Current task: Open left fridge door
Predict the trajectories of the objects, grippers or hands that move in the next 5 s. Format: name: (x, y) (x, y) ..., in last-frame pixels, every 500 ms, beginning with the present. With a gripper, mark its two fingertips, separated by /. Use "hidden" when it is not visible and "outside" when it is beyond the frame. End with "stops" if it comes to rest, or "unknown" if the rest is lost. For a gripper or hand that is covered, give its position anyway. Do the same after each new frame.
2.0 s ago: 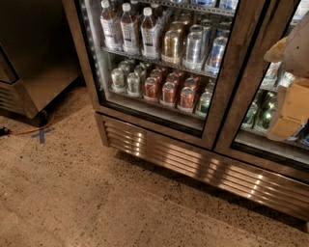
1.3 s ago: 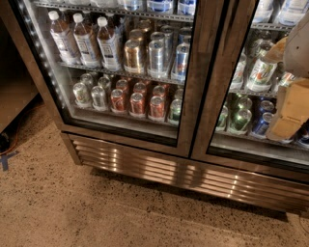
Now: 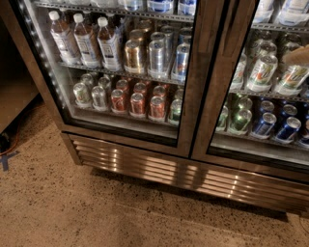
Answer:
robot gripper: (284, 58)/(306, 126) (275, 50)/(296, 115) (264, 48)/(287, 117) (251, 48)/(279, 119) (247, 52)/(280, 120) (244, 52)/(280, 117) (244, 46)/(276, 110) (245, 40)/(274, 103) (251, 34)/(273, 99) (257, 29)/(272, 95) (251, 27)/(264, 93)

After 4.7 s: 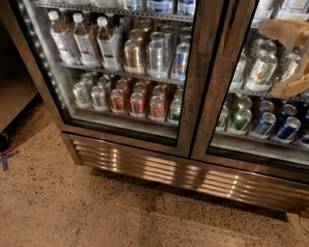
robot gripper: (259, 27)/(272, 93) (247, 27)/(260, 92) (234, 26)/(249, 92) (229, 36)/(244, 96) (227, 40)/(242, 98) (225, 38)/(243, 96) (225, 33)/(246, 93) (225, 27)/(249, 89) (227, 26)/(245, 88) (231, 27)/(239, 88) (232, 27)/(237, 88)

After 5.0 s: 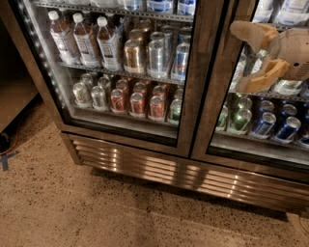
steel-framed glass fridge door: (123, 68) (123, 68) (123, 68) (123, 68) (123, 68) (123, 68) (126, 69) (132, 69) (137, 70) stops
robot gripper: (232, 27)/(237, 88) (217, 26)/(223, 85) (213, 24)/(216, 83) (215, 23)/(214, 82) (217, 23)/(212, 81) (217, 13)/(208, 68) (215, 8)/(204, 58) (215, 13)/(203, 61) (215, 18)/(202, 64) (216, 18)/(201, 61) (216, 18)/(197, 50)

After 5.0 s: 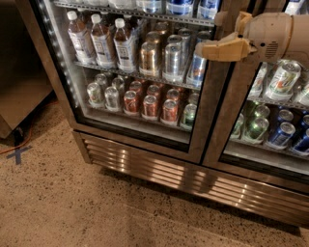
steel-framed glass fridge door: (138, 70) (138, 71) (138, 73) (139, 73) (134, 72) (128, 72) (122, 73) (119, 74) (116, 75) (113, 76) (113, 76)
robot gripper: (216, 18)/(197, 50) (212, 24)/(202, 43) (208, 29)/(206, 37) (204, 27)/(205, 37) (204, 29)/(204, 38) (203, 33)/(203, 39) (203, 33)/(203, 39) (209, 27)/(206, 49) (215, 21)/(209, 60) (218, 18)/(210, 66) (215, 19)/(208, 66)

